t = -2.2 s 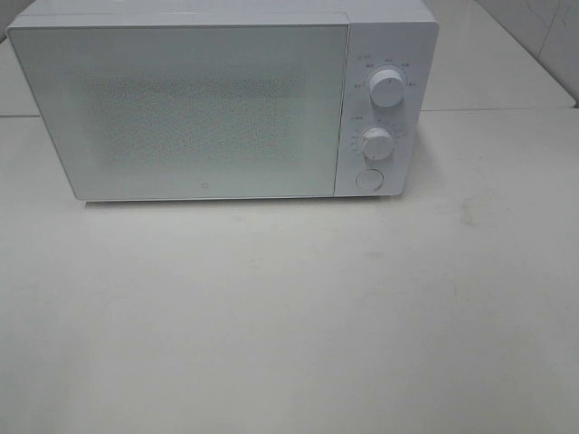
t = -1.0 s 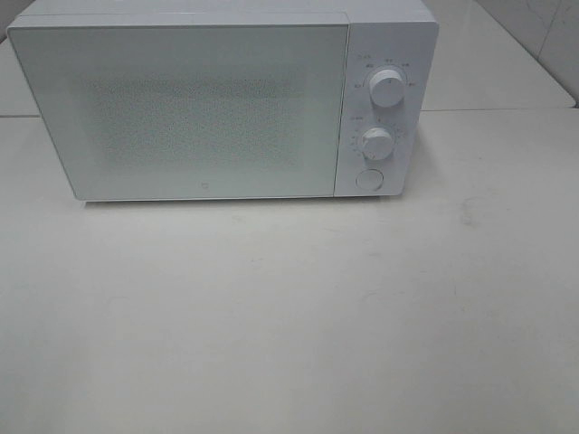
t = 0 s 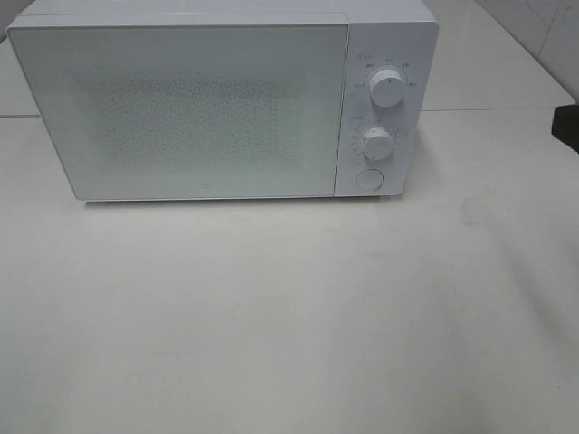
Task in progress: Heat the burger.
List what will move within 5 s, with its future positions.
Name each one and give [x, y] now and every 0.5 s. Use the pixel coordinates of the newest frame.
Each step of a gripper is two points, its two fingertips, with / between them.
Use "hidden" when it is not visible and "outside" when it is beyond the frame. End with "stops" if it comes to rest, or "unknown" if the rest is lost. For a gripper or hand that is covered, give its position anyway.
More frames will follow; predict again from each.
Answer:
white microwave door: [188, 112] [188, 112] [188, 112] [188, 112] [188, 112] [188, 112] [188, 112] [188, 112] [188, 112] [188, 112] [169, 134]
right gripper: [554, 121]/[558, 113] [481, 110]/[487, 103] [425, 145]/[432, 139] [394, 182]/[399, 177] [396, 192]/[400, 186] [382, 192]/[386, 186] [373, 188]/[376, 182] [375, 177]/[377, 172] [372, 184]/[374, 179] [360, 183]/[363, 177] [361, 180]/[363, 174]

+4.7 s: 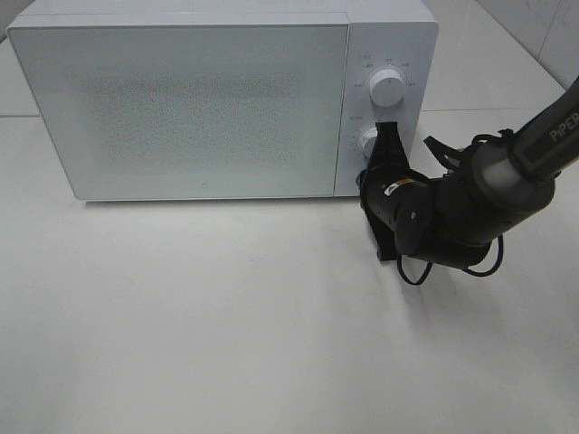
white microwave door: [188, 112] [159, 146] [131, 179] [122, 189] stops
right gripper: [359, 182]/[362, 176] [362, 179]/[364, 174] [365, 176]/[367, 171] [370, 185]/[373, 180] [387, 198]/[394, 204] [422, 210]/[434, 240] [431, 217]/[432, 219] [411, 225]/[408, 217] [370, 216]/[369, 211] [326, 195]/[323, 190] [287, 181]/[283, 166]

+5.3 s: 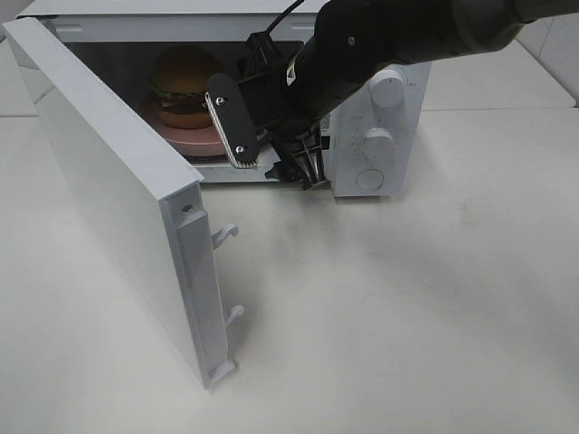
burger: [188, 88] [188, 88] [188, 88] [188, 88] [188, 88] [189, 89] [190, 92] [191, 98] [194, 108] [202, 130] [234, 151]
pink plate: [207, 116] [207, 116] [207, 116] [207, 116] [208, 116] [209, 116] [211, 118] [213, 124] [217, 133] [226, 150] [261, 176]
right gripper: [268, 176]/[263, 148] [253, 173]/[248, 141] [244, 171]/[240, 138] [236, 168]/[233, 136] [223, 158]/[224, 139] [220, 152]/[221, 144] [226, 154]/[227, 146] [235, 158]/[236, 150] [248, 165]/[249, 157] [264, 183]/[264, 175] [304, 212]/[303, 203]

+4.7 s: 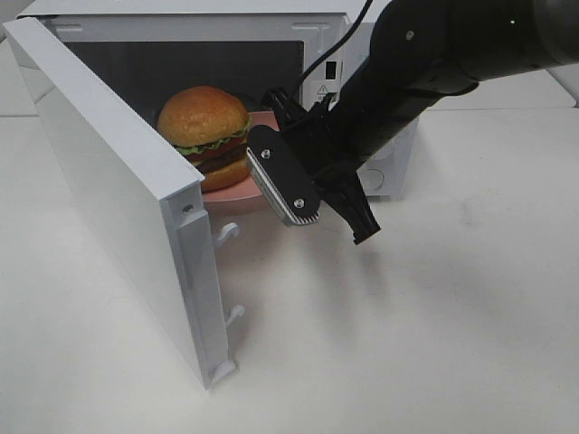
burger: [204, 138] [254, 159] [289, 174] [332, 163] [416, 148] [532, 138] hidden hidden hidden hidden hidden
pink plate: [230, 157] [281, 188] [314, 210] [365, 209] [452, 201] [554, 193] [575, 171] hidden hidden hidden hidden
right gripper: [271, 190]/[271, 182] [326, 227]/[325, 218] [370, 270]/[364, 252] [416, 286]/[407, 263] [489, 284]/[482, 260] outside outside outside outside outside outside

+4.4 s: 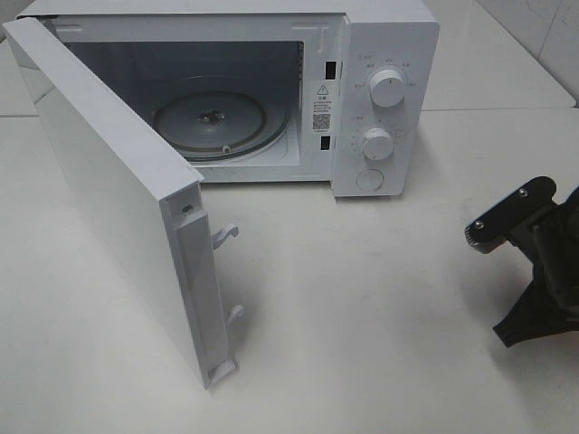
right gripper: outside outside outside [539, 308]/[533, 297] [558, 317]/[551, 302] [574, 325]/[567, 305] outside outside outside outside outside

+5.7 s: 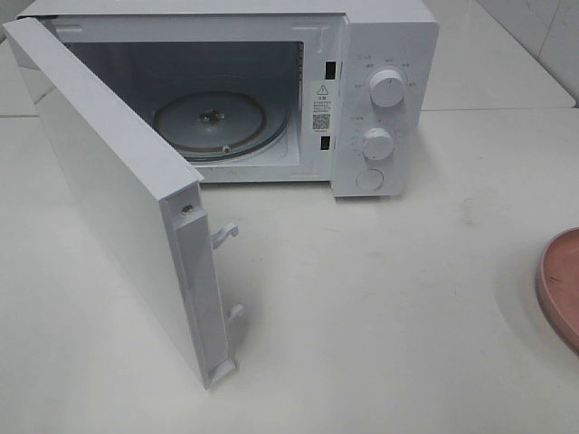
white microwave door: [121, 189] [121, 189] [121, 189] [121, 189] [121, 189] [141, 178] [176, 137] [188, 117] [188, 115] stops
left gripper: outside outside outside outside outside [63, 132]/[68, 136] [136, 109]/[142, 112] [198, 80]/[204, 84] [246, 75]/[252, 78] [274, 88]/[280, 91] [280, 106]/[286, 108]

